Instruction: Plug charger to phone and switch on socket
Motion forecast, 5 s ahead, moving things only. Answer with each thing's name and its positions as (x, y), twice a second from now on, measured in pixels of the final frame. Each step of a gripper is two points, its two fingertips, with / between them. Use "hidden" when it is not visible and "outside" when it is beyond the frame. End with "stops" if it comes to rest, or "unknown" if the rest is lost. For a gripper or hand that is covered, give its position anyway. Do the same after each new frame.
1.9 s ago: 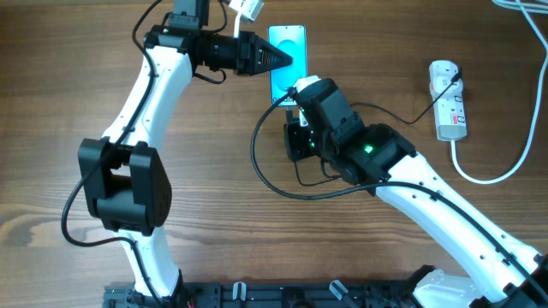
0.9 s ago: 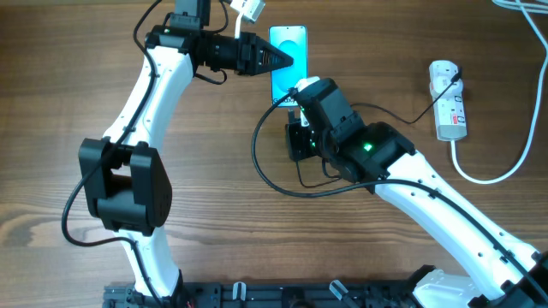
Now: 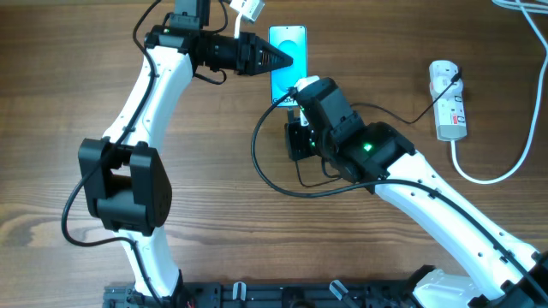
blue-screen smartphone: (289, 66) (288, 66) (288, 66) (288, 66) (286, 65) (283, 62) (280, 62) (279, 70) (279, 87) (277, 99) (275, 111)
black charger cable: (353, 136) (353, 136) (352, 136) (352, 135) (351, 135) (351, 133) (349, 133) (348, 137) (348, 144) (349, 147) (350, 150)
robot's left gripper: (291, 61)/(291, 61) (291, 61)/(291, 61) (291, 61)/(291, 61) (290, 61)/(290, 61) (290, 61)/(290, 61) (285, 57)/(285, 57) (281, 56)/(281, 56) (286, 68)/(286, 68) (281, 84)/(281, 84) (281, 104)/(281, 104) (278, 114)/(279, 114)
robot's right gripper: (292, 127)/(292, 127) (292, 127)/(292, 127) (292, 126)/(293, 126) (292, 125)/(292, 125) (292, 124)/(292, 124) (287, 117)/(287, 117) (283, 113)/(286, 111) (279, 104)/(320, 90) (302, 107)/(350, 103) (303, 109)/(351, 106) (305, 114)/(353, 110)

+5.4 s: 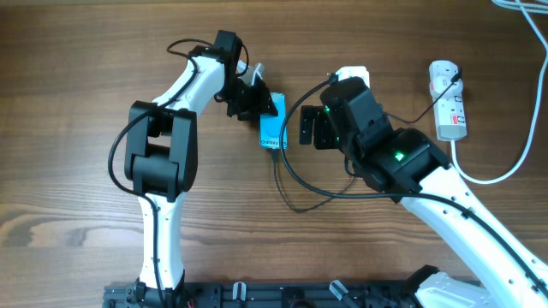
robot's left gripper: (266, 118)/(278, 115) (242, 113)/(265, 107) (191, 68)/(230, 55) stops
robot's right gripper: (305, 113)/(353, 111) (344, 107)/(391, 115) (462, 70)/(501, 98) (493, 95)/(526, 124) (469, 99)/(499, 125) (466, 97)/(495, 123) (464, 99)/(492, 125) (462, 98)/(489, 125) (461, 100)/(489, 127) (457, 100)/(485, 126) (470, 103)/(501, 135)

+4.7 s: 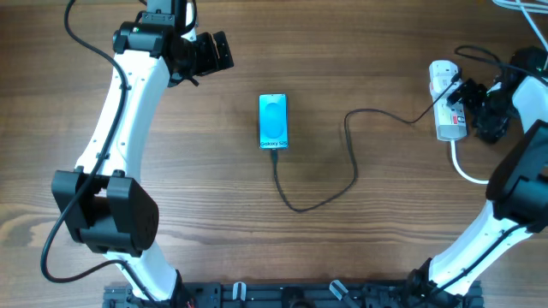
robot's left gripper: (190, 72)/(230, 58) (190, 72)/(230, 59) (190, 72)/(230, 59) (190, 72)/(230, 59) (190, 72)/(230, 59) (190, 72)/(230, 59) (190, 72)/(230, 59) (190, 72)/(230, 59) (190, 72)/(230, 59) (190, 72)/(230, 59) (185, 109)/(225, 100)
robot's right gripper: (450, 106)/(478, 134) (469, 111)/(503, 144) (399, 151)/(439, 172) (397, 141)/(435, 163) (391, 148)/(437, 140) (383, 162)/(432, 147) (388, 161)/(435, 154) (393, 159)/(441, 154) stops

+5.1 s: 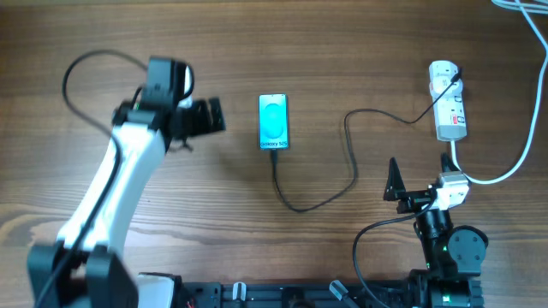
robot's left gripper: (180, 127)/(220, 117) (157, 159)/(197, 149) (153, 168)/(194, 164) (139, 164)/(186, 162) (136, 164)/(184, 162) stops

